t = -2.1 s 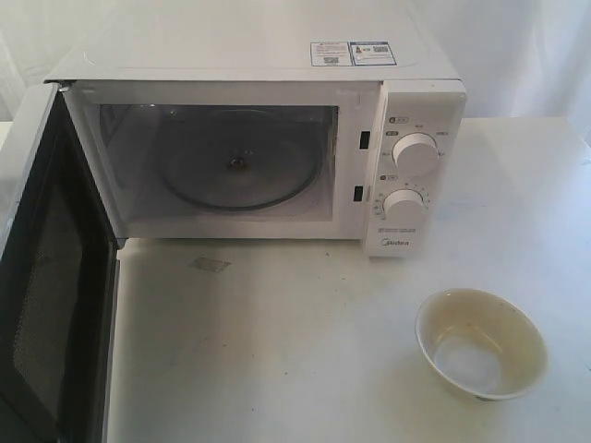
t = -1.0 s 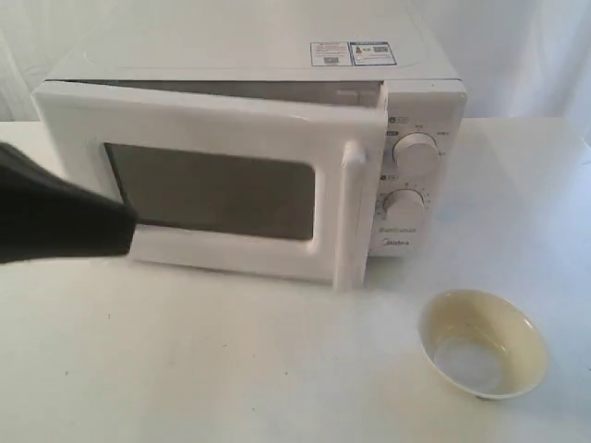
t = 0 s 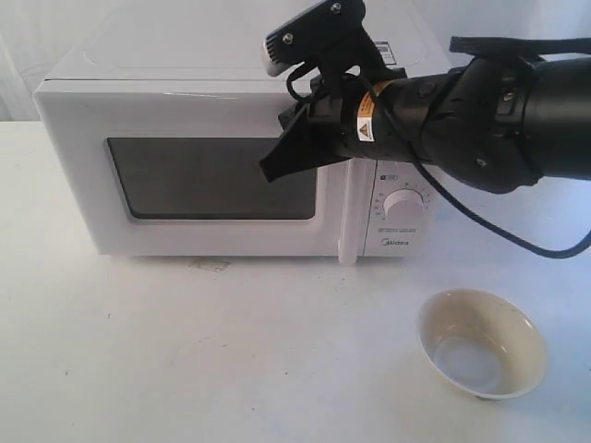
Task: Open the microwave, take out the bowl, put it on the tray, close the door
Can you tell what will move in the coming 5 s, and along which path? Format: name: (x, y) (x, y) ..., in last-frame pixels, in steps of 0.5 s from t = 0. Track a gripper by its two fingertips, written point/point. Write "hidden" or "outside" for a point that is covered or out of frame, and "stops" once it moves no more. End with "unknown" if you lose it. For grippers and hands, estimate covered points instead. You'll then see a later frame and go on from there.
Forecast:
robot's right gripper: (287, 121)/(287, 121) (294, 143)/(294, 143) (217, 29)/(217, 29) (217, 29)/(217, 29) (217, 29)/(217, 29) (217, 29)/(217, 29) (276, 28)/(276, 28) outside outside outside outside

